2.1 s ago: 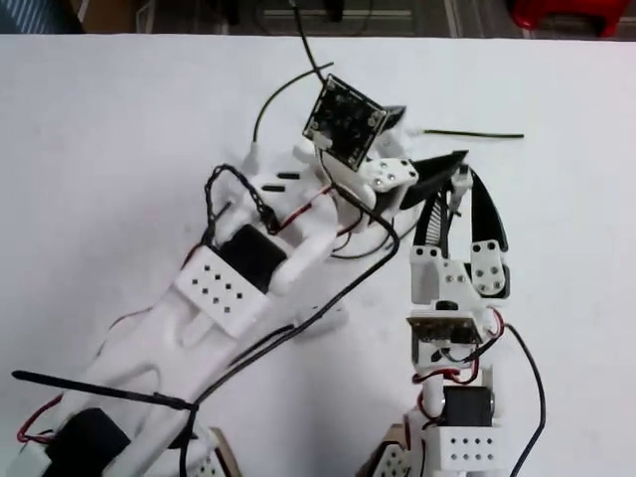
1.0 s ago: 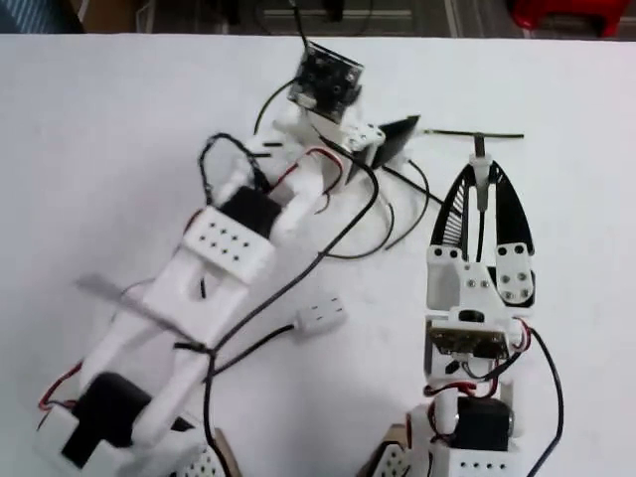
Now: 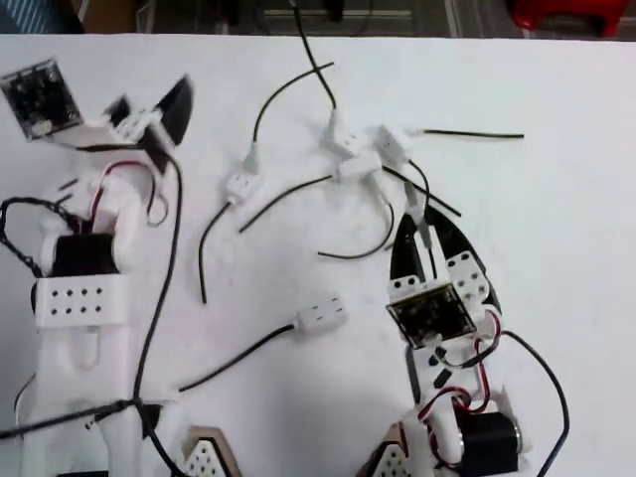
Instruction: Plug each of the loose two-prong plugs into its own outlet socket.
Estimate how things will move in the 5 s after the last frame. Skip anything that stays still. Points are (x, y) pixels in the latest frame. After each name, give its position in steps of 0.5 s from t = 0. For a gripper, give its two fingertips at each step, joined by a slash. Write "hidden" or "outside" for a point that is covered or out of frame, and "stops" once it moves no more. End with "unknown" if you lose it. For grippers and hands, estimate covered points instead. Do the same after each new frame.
white two-prong plug: (417, 214) hidden hidden hidden hidden hidden hidden (349, 173) (347, 190) (350, 193) (341, 200)
left gripper: (125, 95)/(187, 75) (117, 186)/(169, 162) (121, 196)/(172, 172) (125, 200)/(175, 176) (136, 200)/(187, 179) (158, 194)/(212, 181) (190, 191)/(245, 185) (222, 187)/(278, 189) (267, 177)/(325, 189) (281, 181)/(338, 205) (275, 191)/(331, 220)
right gripper: (406, 212)/(427, 205) (396, 176)/(415, 168) (325, 192)/(343, 185) (311, 234)/(329, 227) (307, 251)/(324, 245) (330, 189)/(351, 179) (337, 163)/(360, 153) (334, 174)/(358, 161) (334, 196)/(357, 183) (339, 194)/(362, 185) (330, 200)/(353, 191)

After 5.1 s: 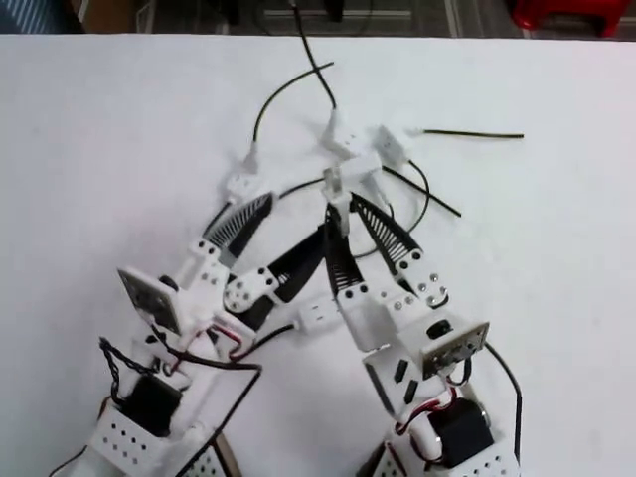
white two-prong plug: (339, 202) (318, 222) (311, 225) (308, 225) (306, 224) (303, 222) (303, 217) (316, 193) (330, 186) (336, 241) (318, 258)
left gripper: (273, 193)/(328, 223) (264, 191)/(313, 228) (262, 192)/(309, 230) (263, 192)/(309, 230) (265, 194)/(309, 232) (263, 194)/(306, 232) (261, 194)/(305, 231) (263, 196)/(312, 228) (256, 193)/(312, 219) (223, 180)/(288, 193) (224, 181)/(290, 194)
right gripper: (328, 202)/(351, 193) (308, 227)/(329, 212) (301, 230)/(322, 214) (298, 230)/(319, 215) (294, 225)/(313, 211) (290, 222)/(306, 209) (289, 216)/(306, 203) (302, 191)/(320, 178) (316, 183)/(334, 171) (322, 237)/(338, 225) (302, 254)/(318, 241)

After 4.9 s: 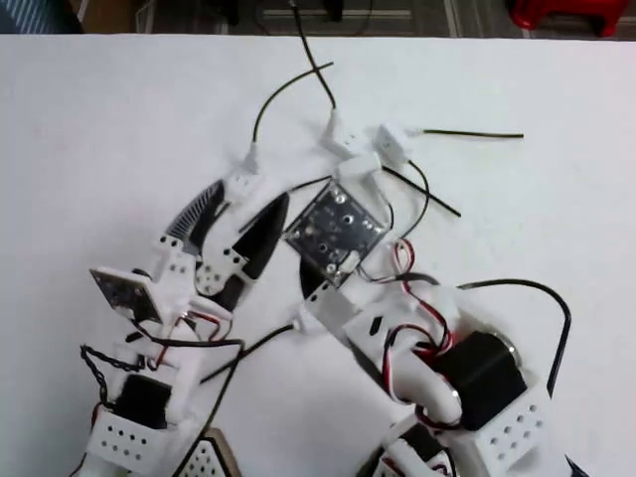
white two-prong plug: (320, 258) (310, 257) (300, 255) hidden hidden (366, 412) stops
left gripper: (223, 180)/(288, 193) (232, 183)/(296, 198) (241, 186)/(305, 204) (243, 187)/(306, 205) (243, 187)/(306, 206) (248, 191)/(311, 212) (231, 192)/(292, 205) (206, 203)/(265, 207) (206, 204)/(265, 208) (170, 208)/(228, 204) (125, 214)/(182, 199)
right gripper: (304, 254)/(320, 241) (294, 254)/(309, 241) (283, 254)/(298, 240) (292, 262)/(308, 246) (291, 261)/(314, 239) (261, 266)/(300, 227) (350, 247)/(391, 211) (338, 313)/(372, 283) (353, 349)/(389, 321) (348, 372)/(382, 344) (339, 393)/(369, 362)

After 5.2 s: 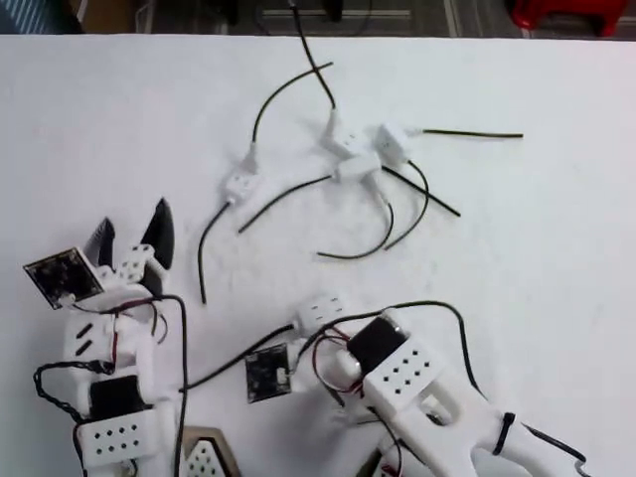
left gripper: (107, 217)/(163, 197) (171, 227)/(226, 227) (235, 237)/(288, 257) (287, 263)/(332, 296) (322, 310)/(346, 348) (357, 358)/(361, 399) (358, 365)/(358, 406) (358, 382)/(355, 420) (366, 390)/(359, 427) stops
right gripper: (335, 401)/(364, 370) (398, 376)/(445, 332) (462, 350)/(527, 294) (509, 345)/(580, 289) (532, 371)/(593, 335) (555, 397)/(605, 380) (593, 425)/(632, 417) (607, 425)/(634, 418) stops

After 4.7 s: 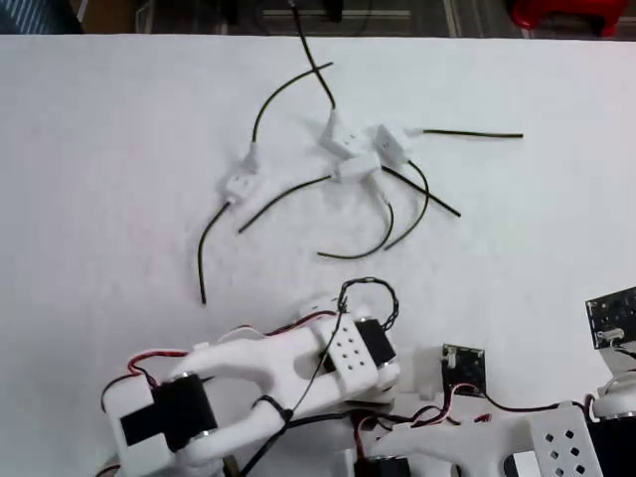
white two-prong plug: hidden hidden hidden hidden hidden hidden (324, 117) (289, 109) (247, 128) (257, 144) (275, 156)
left gripper: (366, 390)/(358, 425) (366, 396)/(359, 422) (367, 404)/(363, 418) (373, 397)/(370, 410) (399, 358)/(399, 371) (382, 274)/(389, 281) (337, 159)/(354, 159) (284, 105)/(301, 99) (244, 121)/(253, 113) (253, 137)/(262, 130) (271, 149)/(281, 142)
right gripper: (609, 422)/(634, 416) (609, 422)/(634, 416) (612, 421)/(634, 415) (616, 418)/(634, 412) (610, 413)/(634, 407) (590, 409)/(625, 401) (560, 404)/(608, 395) (544, 390)/(607, 375) (520, 357)/(591, 339) (485, 297)/(546, 289) (418, 248)/(476, 237)

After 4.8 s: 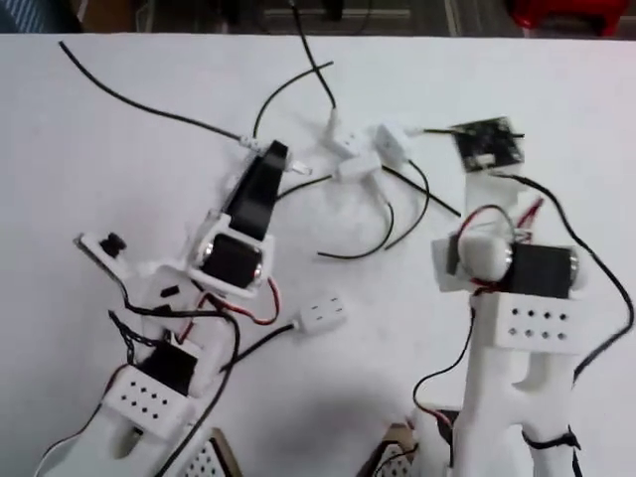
white two-prong plug: (275, 156) (275, 156) (277, 160) (272, 160) (268, 160) (275, 165) (292, 173) (302, 188) hidden hidden hidden
left gripper: (271, 149)/(280, 142) (271, 149)/(281, 142) (273, 152)/(283, 146) (270, 152)/(279, 146) (268, 153)/(276, 146) (274, 157)/(284, 151) (290, 166)/(300, 161) (304, 177)/(316, 171) (305, 189)/(318, 186) (304, 201)/(316, 203) (321, 230)/(328, 238)
right gripper: (460, 248)/(520, 245) (356, 248)/(410, 224) (330, 194)/(388, 177) (316, 171)/(375, 152) (319, 164)/(376, 142) (328, 157)/(386, 135) (341, 145)/(399, 127) (462, 148)/(519, 144) outside outside (586, 396)/(628, 397)

